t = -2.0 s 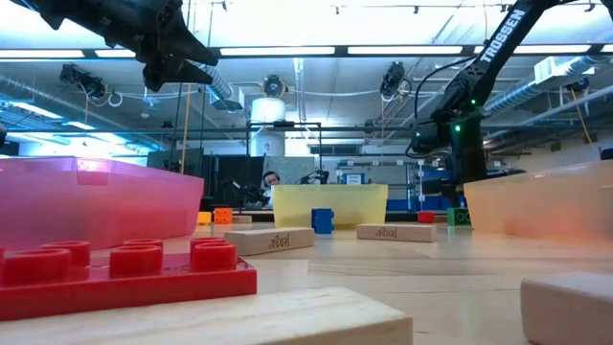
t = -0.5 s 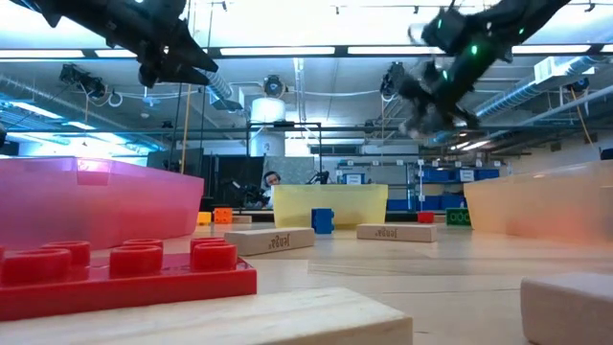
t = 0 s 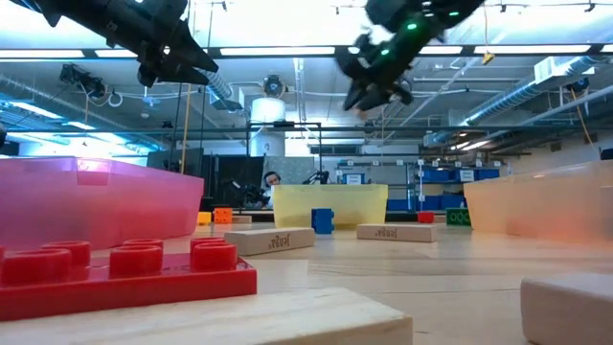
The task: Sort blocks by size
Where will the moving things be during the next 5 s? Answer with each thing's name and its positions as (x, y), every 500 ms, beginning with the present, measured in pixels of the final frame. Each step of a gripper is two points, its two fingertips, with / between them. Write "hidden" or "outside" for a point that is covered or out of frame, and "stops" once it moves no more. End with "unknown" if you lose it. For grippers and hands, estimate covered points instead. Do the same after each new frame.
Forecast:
wooden Jenga block: (363, 113) (333, 177) (337, 211) hidden hidden hidden hidden hidden hidden hidden hidden
robot's left gripper: (210, 81)/(219, 69) (210, 81)/(219, 69) (210, 82)/(219, 70) (210, 81)/(219, 69) (212, 96)/(226, 85) (198, 130)/(220, 119) (171, 159)/(186, 159) (133, 196)/(123, 200) (136, 219)/(121, 225) (132, 219)/(125, 222) (126, 165)/(126, 164)
robot's right gripper: (344, 109)/(353, 113) (321, 177)/(330, 178) (326, 191)/(338, 192) (331, 141)/(348, 147) (361, 98)/(375, 106) (368, 99)/(382, 105) (362, 106)/(375, 111) (359, 107)/(373, 113) stops

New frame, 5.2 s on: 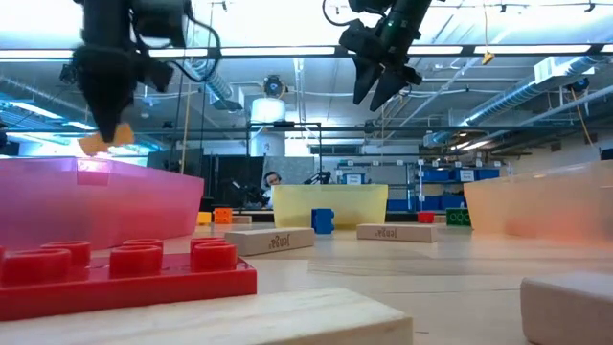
light orange toy brick: (106, 139) (60, 133) (22, 149) (11, 170) hidden hidden hidden hidden hidden hidden hidden
large flat red toy brick: (123, 279) (123, 279) (123, 279) (123, 279) (123, 279) (123, 279) (119, 279) (109, 278) (100, 278) (106, 239) (137, 143)
robot's left gripper: (113, 146)/(112, 144) (77, 134)/(66, 129) (25, 171)/(4, 168) (13, 182)/outside (47, 178)/(33, 168) (153, 86)/(152, 50) (227, 98)/(227, 54) (184, 156)/(217, 98) (118, 268)/(86, 305) (107, 268)/(74, 325) (132, 282)/(125, 307)
robot's right gripper: (356, 104)/(371, 111) (351, 96)/(367, 105) (353, 87)/(369, 98) (370, 79)/(384, 90) (386, 54)/(392, 65) (489, 65)/(487, 77) (577, 75)/(569, 89) (601, 67)/(588, 82) (600, 67)/(586, 83) (586, 69)/(574, 83) (582, 69)/(571, 83)

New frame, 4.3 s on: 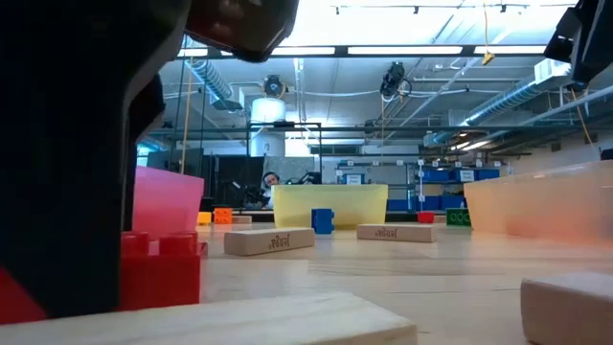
large flat red toy brick: (94, 278) (125, 181) (156, 85) (155, 48) (104, 122) (76, 182) (81, 232) stops
wooden Jenga block: (224, 326) (224, 326) (224, 326) (224, 326) (224, 326) (224, 326) (224, 326) (224, 326) (224, 326) (213, 326) (187, 326)
robot's left gripper: (109, 270)/(77, 327) (105, 297)/(82, 340) (195, 143)/(200, 128) (165, 63)/(164, 53) (103, 153)/(103, 146) (86, 182)/(82, 176) (97, 181)/(94, 175) (112, 177)/(111, 165) (132, 168)/(134, 147) (137, 165)/(139, 142) (145, 160)/(148, 134)
robot's right gripper: (599, 68)/(585, 83) (583, 69)/(571, 83) (579, 65)/(568, 79) (566, 58)/(556, 73) (536, 51)/(530, 67) (501, 57)/(501, 72) (485, 60)/(483, 74) outside/(422, 27) (517, 67)/(406, 119) outside/(370, 213) outside/(234, 281)

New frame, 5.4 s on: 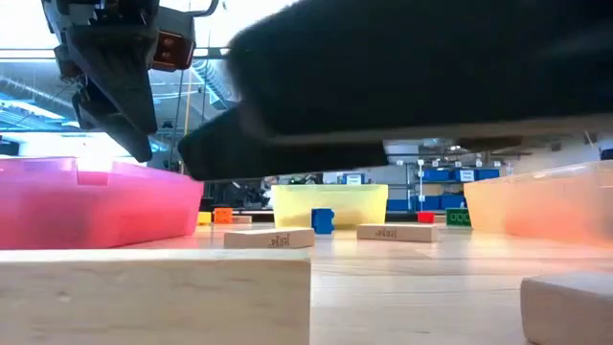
wooden Jenga block: (154, 298) (154, 298) (153, 297) (125, 182) (157, 103) (240, 99) (291, 133) (328, 174) (335, 200) (340, 220) (340, 220)
robot's left gripper: (146, 158)/(150, 132) (150, 156)/(155, 127) (165, 145)/(171, 110) (181, 130)/(188, 88) (180, 123)/(180, 70) (234, 65)/(234, 26) (224, 61)/(224, 34) (226, 67)/(227, 47) (225, 69)/(228, 51) (210, 73)/(210, 55) (201, 76)/(197, 55)
robot's right gripper: (290, 124)/(211, 170) (321, 222)/(232, 234) (296, 338)/(233, 294) (228, 267)/(221, 265) (234, 67)/(237, 76) (269, 83)/(274, 89) (306, 141)/(311, 144) (333, 167)/(338, 170) (333, 164)/(342, 169) (346, 102)/(352, 115) (350, 79)/(348, 107)

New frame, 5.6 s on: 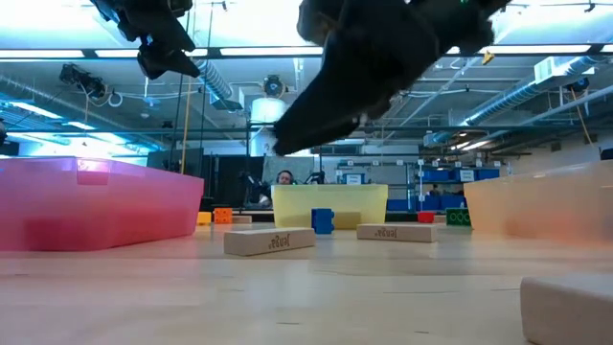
wooden Jenga block: (269, 241) (271, 241) (274, 241) (284, 205) (292, 125) (321, 168) hidden hidden hidden hidden hidden
robot's left gripper: (198, 73)/(194, 49) (196, 77)/(192, 53) (200, 74)/(197, 50) (201, 74)/(198, 50) (201, 73)/(199, 50) (208, 69)/(207, 46) (209, 77)/(214, 57) (187, 102)/(192, 90) (123, 110)/(139, 98) outside outside
robot's right gripper: (280, 136)/(279, 152) (272, 234)/(259, 231) (299, 264)/(283, 256) (285, 202)/(280, 199) (290, 117)/(297, 122) (309, 170)/(320, 175) (326, 165)/(342, 176) (391, 138)/(412, 145) (456, 122)/(475, 131) (487, 103)/(495, 115) (483, 96)/(489, 109)

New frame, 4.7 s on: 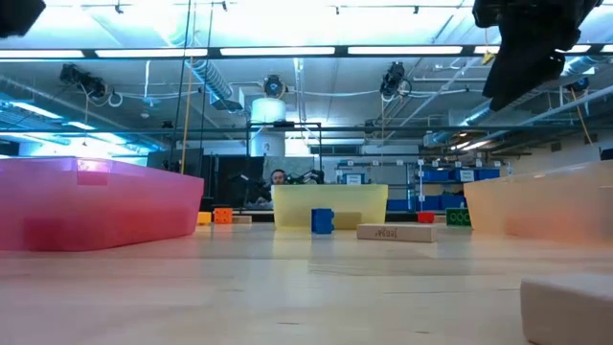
robot's right gripper: (488, 99)/(494, 111) (477, 92)/(484, 106) (459, 74)/(469, 95) (449, 61)/(459, 86) (446, 62)/(457, 86) (445, 61)/(456, 85) (444, 58)/(455, 83) (444, 57)/(455, 82) (443, 57)/(454, 82) stops

